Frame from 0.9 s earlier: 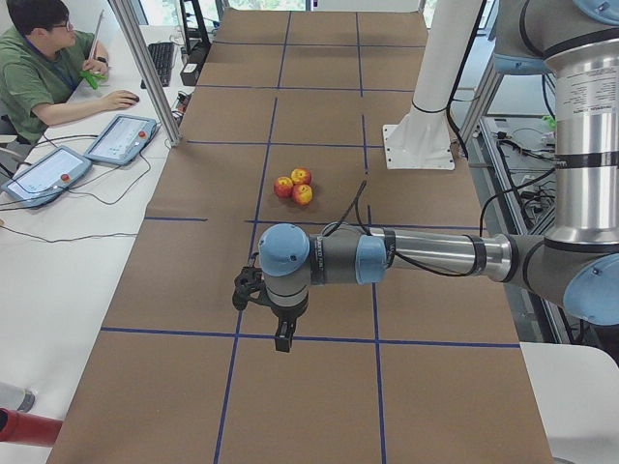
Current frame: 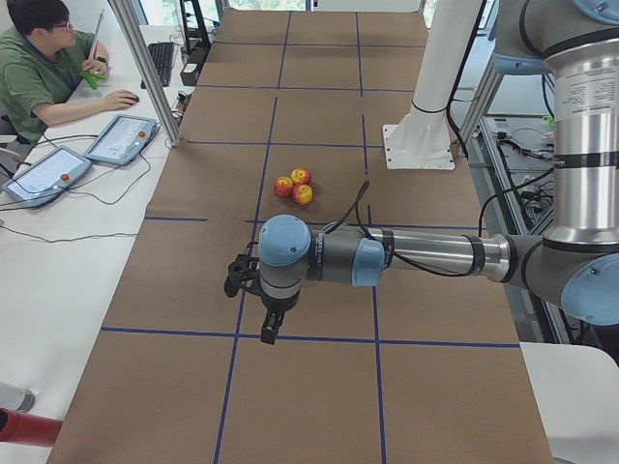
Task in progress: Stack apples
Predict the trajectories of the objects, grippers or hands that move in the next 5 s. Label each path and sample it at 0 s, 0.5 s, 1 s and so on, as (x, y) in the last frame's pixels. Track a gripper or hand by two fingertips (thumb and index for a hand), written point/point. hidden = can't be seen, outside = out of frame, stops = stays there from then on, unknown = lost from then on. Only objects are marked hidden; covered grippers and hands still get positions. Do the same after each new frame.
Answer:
red-yellow apple: hidden hidden hidden (292, 263) (292, 263) (292, 263) (294, 259) (297, 253) (300, 247) (291, 216) (282, 185)
black robot gripper: (267, 343)/(271, 329) (271, 318)/(275, 304) (276, 294)/(279, 280) (279, 276)/(281, 262) (281, 271)/(283, 257) (286, 275)/(288, 261) (290, 274)/(292, 259) (294, 267)/(295, 253) (297, 261)/(299, 247) (290, 229)/(291, 216) (283, 196)/(284, 185)

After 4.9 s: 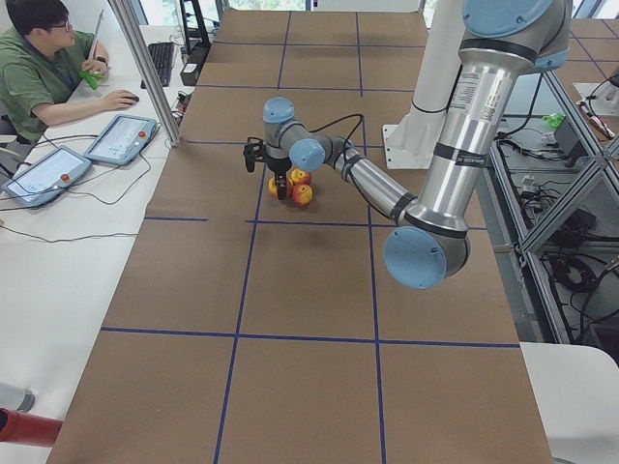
red-yellow apple: (280, 187) (285, 181) (290, 175) (292, 172) (293, 173) (294, 174) (296, 176) stops
black robot gripper: (281, 198)/(282, 187) (287, 192)/(288, 181) (293, 186)/(293, 175) (296, 183)/(296, 172) (298, 184)/(297, 173) (298, 184)/(297, 173) (289, 183)/(289, 171) (280, 181)/(281, 170) (271, 197)/(274, 186) (263, 259)/(267, 247) (254, 321)/(260, 307)
hand on the left: (99, 63)/(105, 71) (99, 63)/(105, 71) (99, 63)/(105, 71) (99, 63)/(105, 71) (99, 63)/(105, 71) (98, 63)/(105, 70) (97, 61)/(104, 68) (95, 59)/(103, 66) (92, 56)/(100, 62) (85, 49)/(93, 52) (77, 42)/(86, 42)
hand on the right: (126, 94)/(137, 97) (126, 93)/(138, 96) (126, 93)/(138, 96) (126, 93)/(138, 96) (126, 93)/(138, 96) (125, 93)/(138, 95) (124, 92)/(136, 93) (122, 91)/(133, 91) (120, 91)/(131, 90) (118, 91)/(128, 89) (116, 91)/(126, 89)

